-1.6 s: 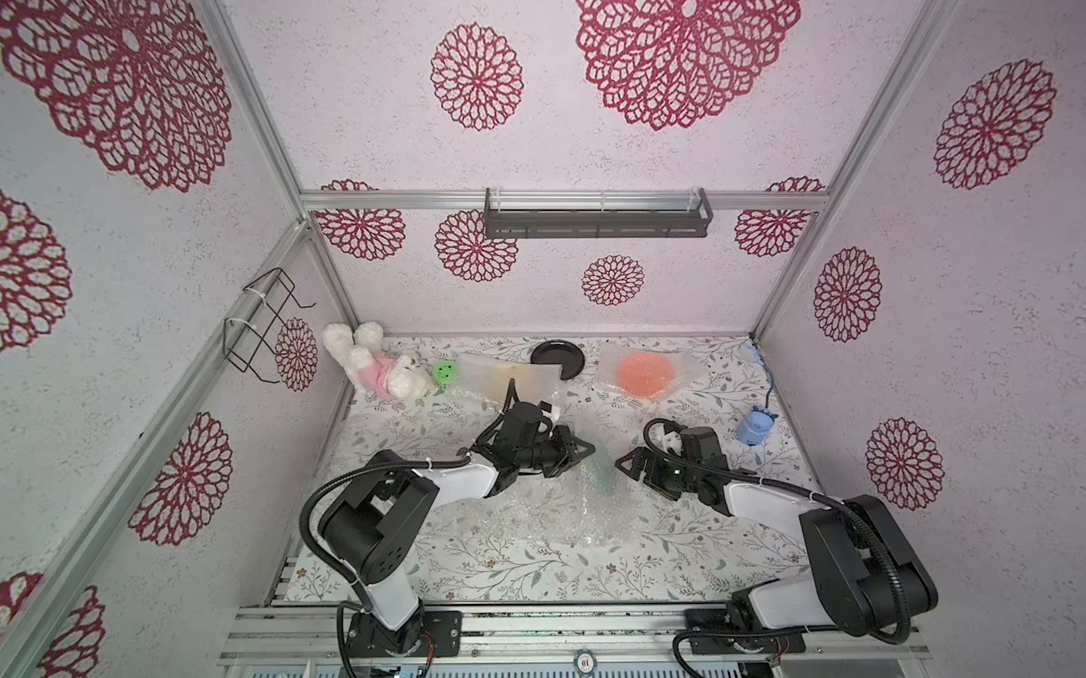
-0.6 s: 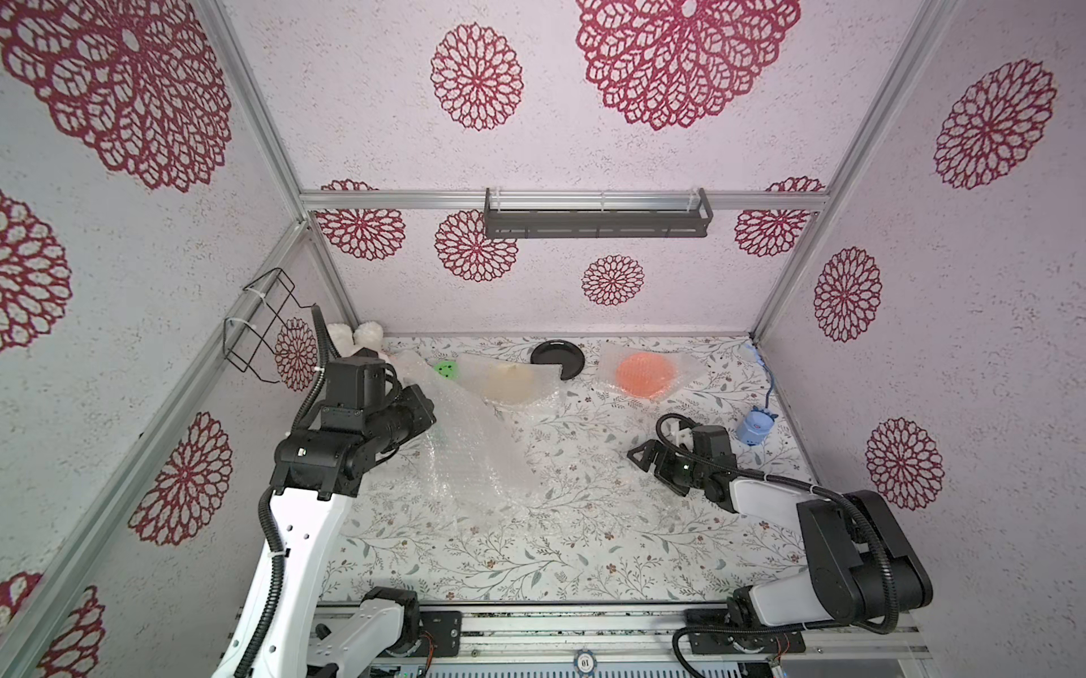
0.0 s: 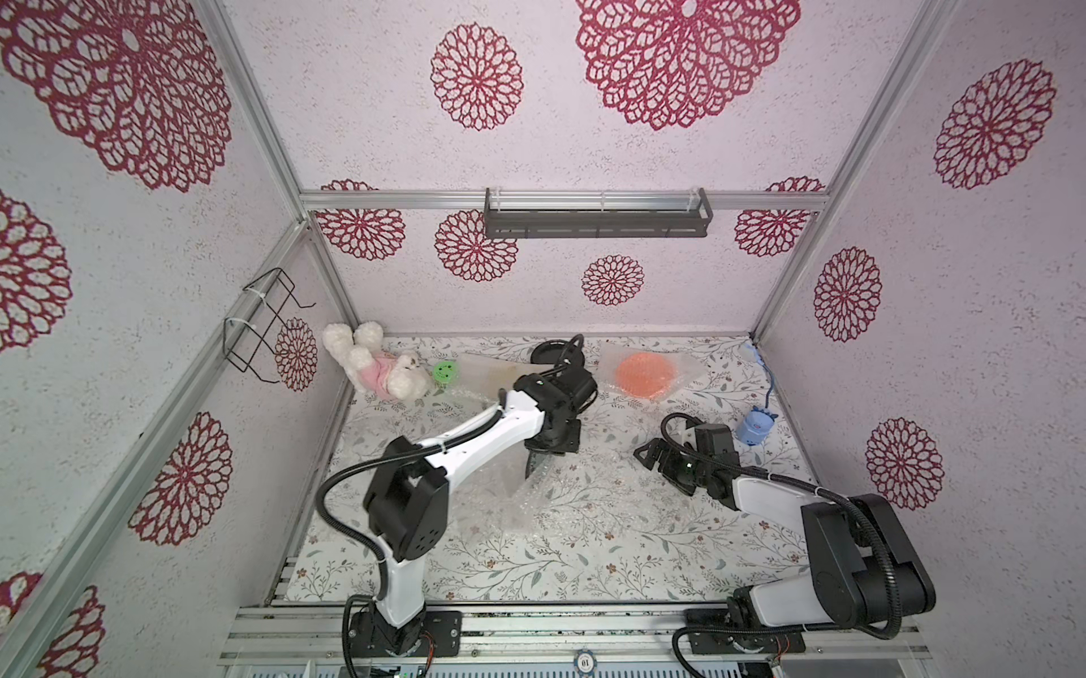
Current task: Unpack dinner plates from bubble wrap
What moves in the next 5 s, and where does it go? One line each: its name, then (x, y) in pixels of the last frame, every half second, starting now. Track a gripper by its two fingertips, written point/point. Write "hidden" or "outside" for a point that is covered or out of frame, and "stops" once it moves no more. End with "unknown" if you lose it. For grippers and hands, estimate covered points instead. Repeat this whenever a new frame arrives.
teal patterned plate: (540, 451) (554, 461) (567, 471) (569, 470) (568, 470) (564, 470) (573, 471) (604, 474) stops
clear bubble wrap sheet: (516, 470) (536, 477) (556, 485) (557, 485) (554, 485) (546, 483) stops
robot's left gripper: (555, 447)/(558, 448) (588, 465)/(600, 468) (598, 474)/(629, 478) (511, 459)/(549, 445) (457, 509)/(486, 482) (467, 501)/(479, 491) (469, 481)/(470, 481) (441, 469)/(443, 468) (421, 469)/(422, 468) stops
robot's right gripper: (636, 454)/(664, 474) (643, 458)/(673, 478) (653, 463)/(685, 482) (614, 454)/(652, 458) (567, 487)/(607, 476) (583, 486)/(602, 481) (612, 477)/(614, 477) (658, 483)/(659, 483) (662, 485)/(664, 486) (671, 477)/(692, 491) (670, 460)/(690, 481)

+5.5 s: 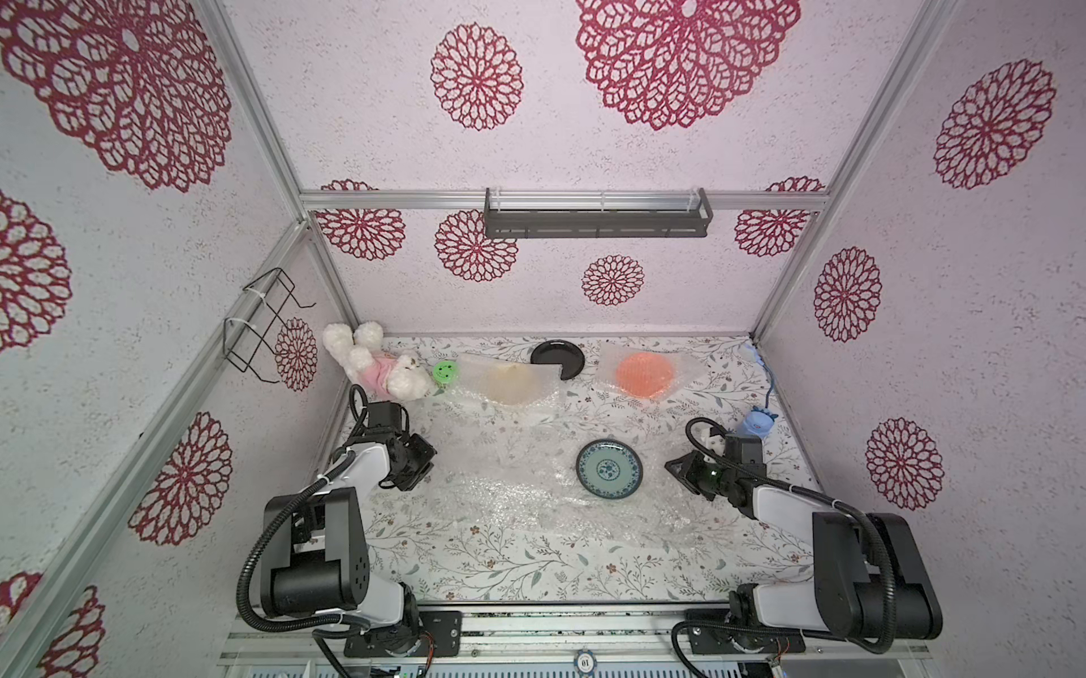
teal patterned plate: (609, 468) (623, 473) (624, 475) (624, 475) (624, 475) (626, 468) (629, 458) (632, 434) (626, 370) (589, 350) (576, 352)
robot's left gripper: (431, 466)/(432, 465) (430, 487)/(431, 486) (419, 493)/(436, 473) (454, 449)/(487, 427) (511, 495)/(543, 477) (511, 490)/(543, 473) (501, 501)/(534, 483) (500, 492)/(536, 478) (497, 456)/(534, 445) stops
robot's right gripper: (665, 465)/(670, 470) (684, 472)/(685, 473) (692, 453)/(709, 469) (656, 434)/(679, 446) (645, 465)/(660, 473) (647, 468)/(652, 471) (648, 466)/(650, 467) (661, 441)/(663, 442) (653, 370)/(655, 371) (606, 351)/(608, 352) (581, 351)/(583, 352)

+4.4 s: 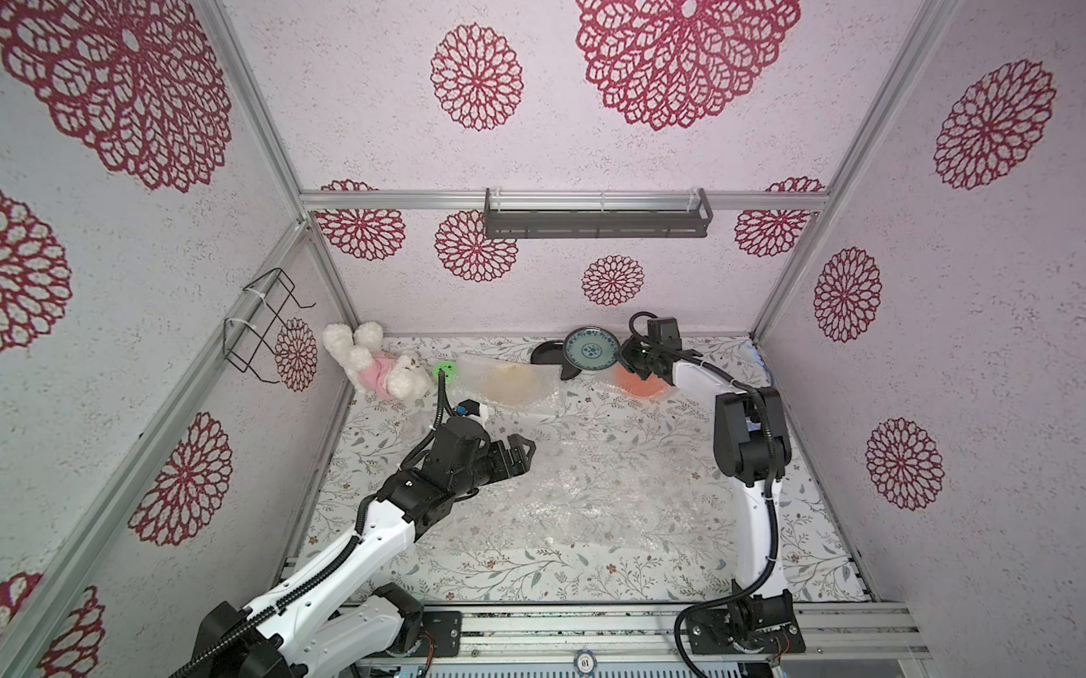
teal patterned plate: (592, 349) (578, 352) (565, 354) stops
robot's left gripper: (498, 457)/(535, 446) (498, 458)/(534, 447) (495, 463)/(532, 451) (492, 463)/(528, 450) (491, 463)/(528, 450) (492, 462)/(527, 447) (481, 459)/(514, 440) (486, 432)/(511, 403) (503, 418)/(516, 392) (509, 404)/(514, 388) (508, 399)/(509, 397)
robot's right gripper: (615, 353)/(616, 354) (583, 350)/(584, 351) (580, 356)/(582, 357) (580, 357)/(582, 358) (572, 353)/(582, 361) (573, 353)/(584, 361) (577, 348)/(590, 358) (588, 353)/(619, 367) (646, 398)/(676, 414) (661, 416)/(690, 431) (653, 433)/(681, 449)

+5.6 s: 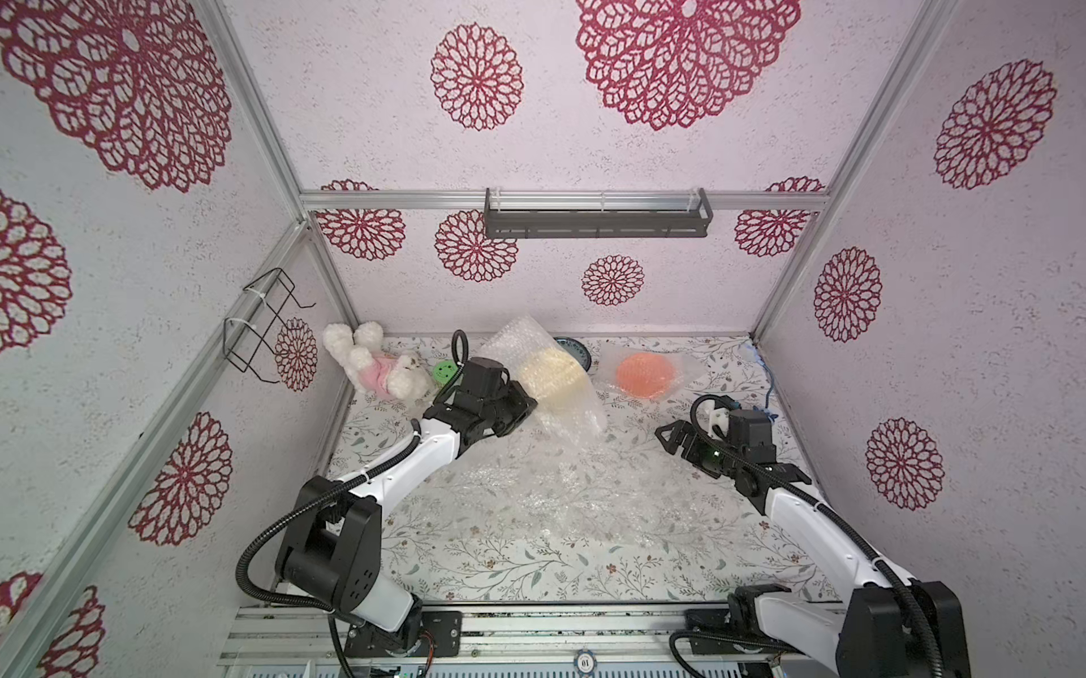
pale yellow plate: (545, 375) (580, 451) (579, 454) (579, 457) (589, 462) (592, 462) (592, 461) (592, 461) (592, 459) (588, 438) (640, 430)
clear bubble wrap sheet: (543, 378) (579, 460) (579, 462) (580, 465) (590, 470) (592, 471) (592, 471) (592, 471) (592, 470) (588, 448) (639, 435)
robot's left gripper: (534, 404)/(536, 403) (555, 477)/(557, 476) (558, 464)/(560, 464) (543, 484)/(561, 476) (528, 474)/(561, 462) (561, 478)/(593, 470) (570, 477)/(592, 470) (573, 476)/(594, 469) (576, 477)/(598, 470) (553, 457)/(586, 449) (514, 473)/(548, 459)
robot's right gripper: (657, 432)/(686, 449) (653, 446)/(684, 464) (647, 464)/(678, 482) (653, 455)/(683, 476) (675, 448)/(703, 474) (622, 452)/(648, 462) (615, 462)/(633, 470) (603, 467)/(614, 471) (612, 469)/(614, 469) (608, 451)/(611, 452) (667, 430)/(671, 431)

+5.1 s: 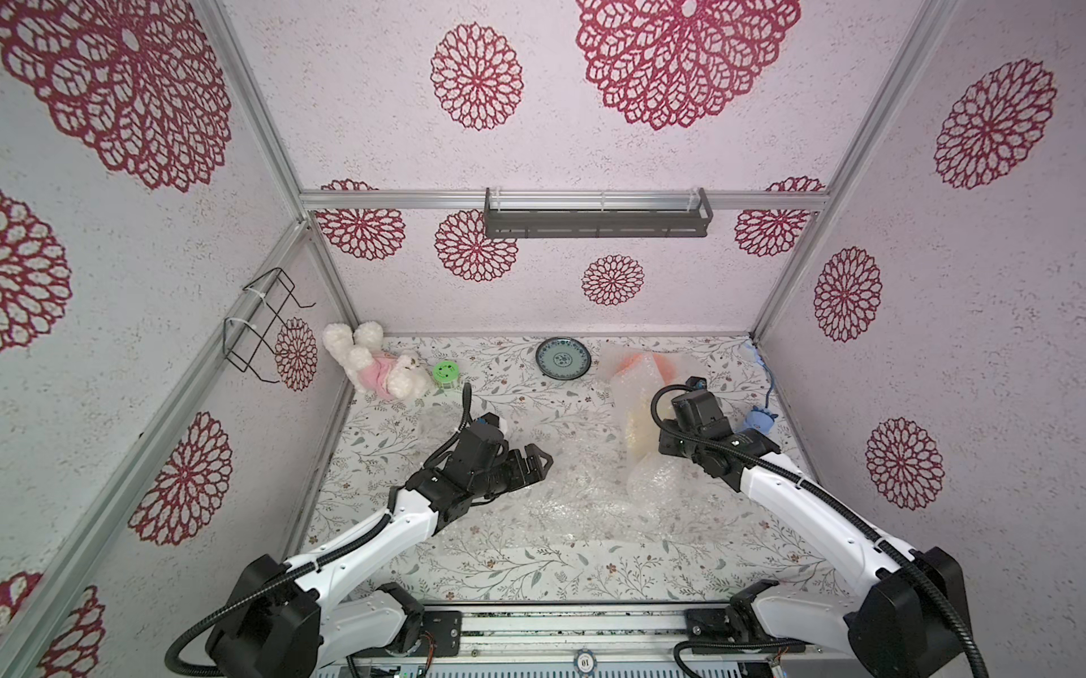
pale yellow plate: (653, 429) hidden hidden hidden hidden (580, 468) hidden hidden (587, 470) stops
clear bubble wrap sheet: (652, 432) (644, 453) (628, 462) (606, 465) (591, 467) (584, 470) stops
robot's left gripper: (518, 475)/(552, 460) (550, 460)/(579, 443) (559, 455)/(587, 436) (526, 471)/(554, 448) (512, 474)/(539, 450) (523, 482)/(554, 468) (588, 491)/(619, 494) (584, 503)/(594, 504) (584, 492)/(585, 492) (587, 480)/(591, 480) (565, 484)/(590, 482)
robot's right gripper: (671, 433)/(675, 433) (655, 443)/(659, 443) (618, 452)/(639, 447) (587, 458)/(612, 450) (550, 478)/(584, 466) (593, 448)/(623, 447) (623, 487)/(636, 490) (615, 494)/(622, 496) (617, 494)/(618, 494) (619, 497)/(621, 497) (616, 487)/(628, 490)

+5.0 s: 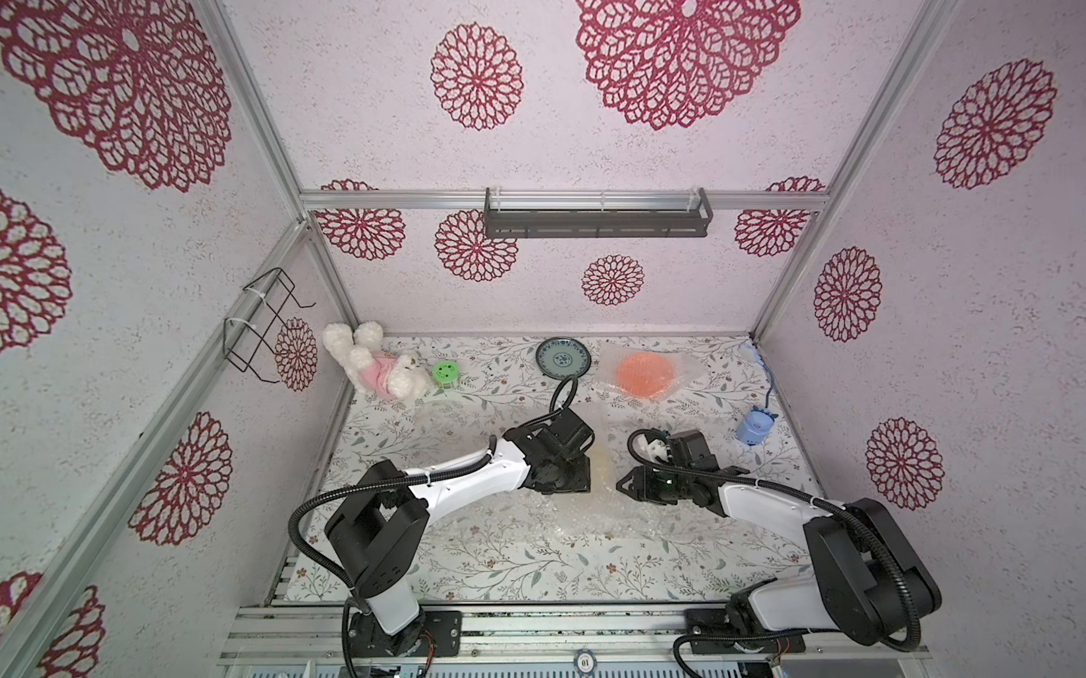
robot's left gripper: (565, 484)/(590, 482) (552, 502)/(565, 502) (533, 501)/(534, 501) (522, 487)/(528, 486) (518, 488)/(543, 485) (551, 499)/(578, 503) (554, 508)/(568, 510) (557, 504)/(558, 505) (546, 500)/(547, 500) (542, 497)/(543, 497) (537, 502)/(538, 501)
robot's right gripper: (616, 487)/(628, 490) (603, 498)/(606, 498) (593, 499)/(594, 499) (581, 481)/(582, 481) (586, 491)/(597, 491) (597, 498)/(609, 499) (591, 493)/(598, 493) (596, 490)/(597, 491) (601, 487)/(603, 487) (605, 486)/(606, 486) (610, 482)/(614, 483)

